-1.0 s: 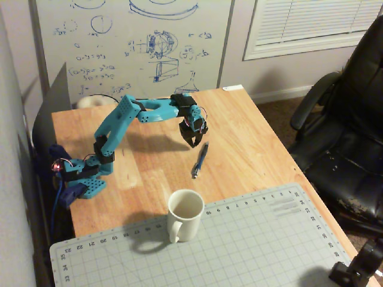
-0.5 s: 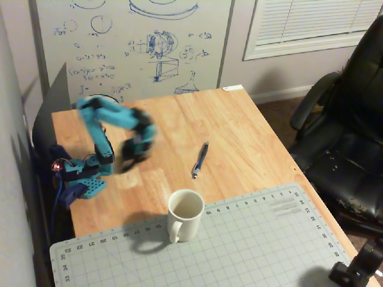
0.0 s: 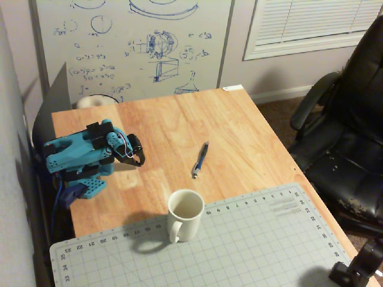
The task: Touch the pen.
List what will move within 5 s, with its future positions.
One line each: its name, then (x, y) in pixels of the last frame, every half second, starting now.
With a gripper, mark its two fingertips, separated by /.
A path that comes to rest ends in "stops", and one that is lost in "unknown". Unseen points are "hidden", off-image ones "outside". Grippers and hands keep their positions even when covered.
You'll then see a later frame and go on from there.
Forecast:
gripper: (141, 166)/(143, 164) (141, 166)/(143, 164) (145, 160)/(147, 159) (153, 150)/(155, 148) (171, 144)/(174, 142) (190, 151)/(193, 149) (197, 158)/(200, 157) (199, 164)/(202, 162) stops

